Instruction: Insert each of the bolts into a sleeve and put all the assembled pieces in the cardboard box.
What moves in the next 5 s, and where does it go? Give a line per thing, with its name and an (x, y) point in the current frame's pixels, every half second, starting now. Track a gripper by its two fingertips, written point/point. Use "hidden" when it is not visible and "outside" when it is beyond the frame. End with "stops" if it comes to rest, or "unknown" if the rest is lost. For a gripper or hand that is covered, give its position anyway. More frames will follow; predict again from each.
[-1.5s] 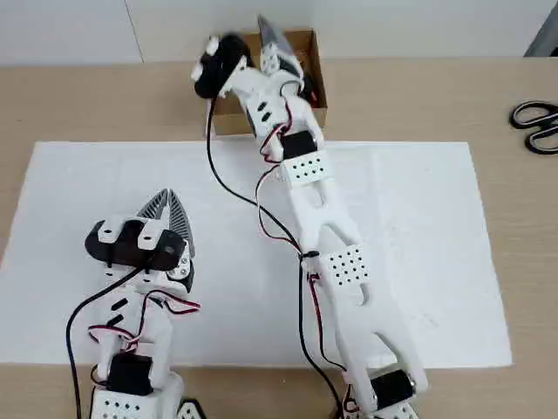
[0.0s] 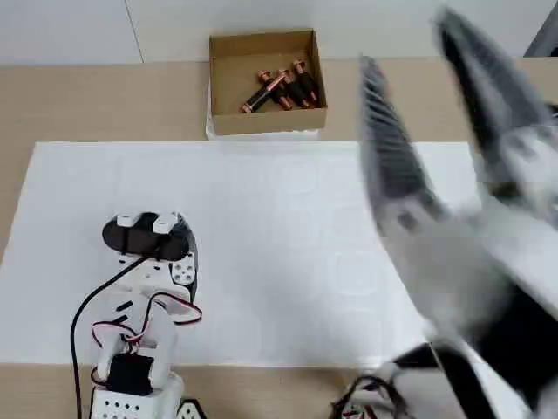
left gripper: (172, 216)/(177, 216) (175, 230)/(180, 230) (177, 237)/(182, 238) (177, 237)/(182, 238) (177, 237)/(182, 238) (157, 236)/(162, 236) (131, 235)/(137, 234) (139, 236)/(144, 235) (147, 237)/(152, 237) (153, 237)/(158, 237) (153, 237)/(158, 237)
right gripper: (365, 57)/(443, 9) (473, 91)/(551, 75) (422, 84)/(471, 87) (390, 126)/(415, 128) (408, 178)/(418, 176) (413, 212)/(418, 210) (389, 235)/(395, 234) (388, 236)/(394, 235) stops

